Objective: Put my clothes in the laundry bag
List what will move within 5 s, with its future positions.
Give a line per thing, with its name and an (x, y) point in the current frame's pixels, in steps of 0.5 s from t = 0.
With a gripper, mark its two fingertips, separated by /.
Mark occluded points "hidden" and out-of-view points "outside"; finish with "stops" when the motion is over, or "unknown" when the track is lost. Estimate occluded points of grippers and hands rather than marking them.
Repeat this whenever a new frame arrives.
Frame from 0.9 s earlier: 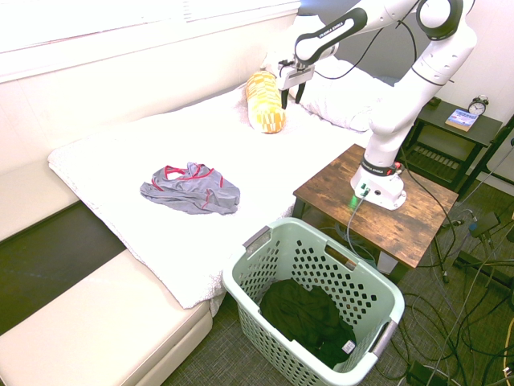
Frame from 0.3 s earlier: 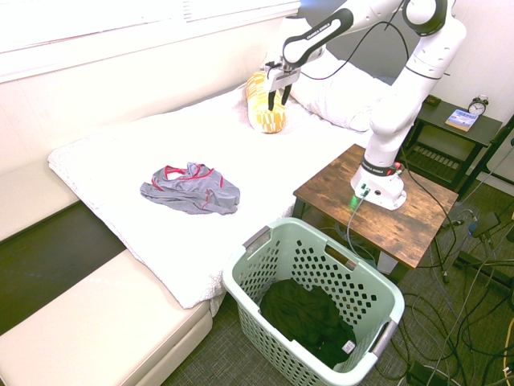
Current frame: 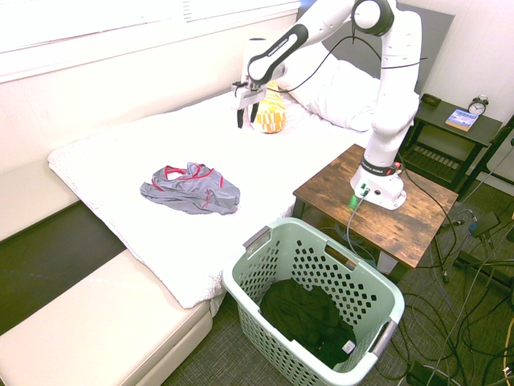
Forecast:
gray shirt with red trim: (193, 191) (193, 191) (193, 191) (192, 191) (192, 191) (192, 191) (192, 191) (192, 190) (198, 183) (225, 197) (277, 232)
robot gripper: (240, 128)/(252, 122) (228, 159)/(238, 154) (219, 183)/(229, 178) (212, 189)/(223, 186) (210, 192)/(221, 190) (214, 193)/(221, 190) (216, 194)/(220, 192) (210, 178)/(213, 176) (209, 160)/(211, 159) (233, 170)/(235, 168) (305, 206)/(306, 203)

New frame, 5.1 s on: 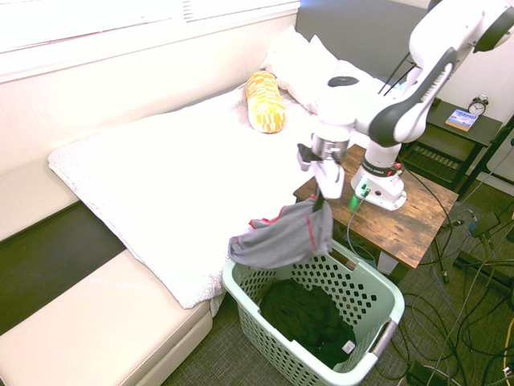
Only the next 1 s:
gray shirt with red trim: (284, 236) (290, 261) (296, 286)
robot gripper: (315, 211)/(316, 208) (323, 218)/(323, 211) (332, 224)/(330, 213)

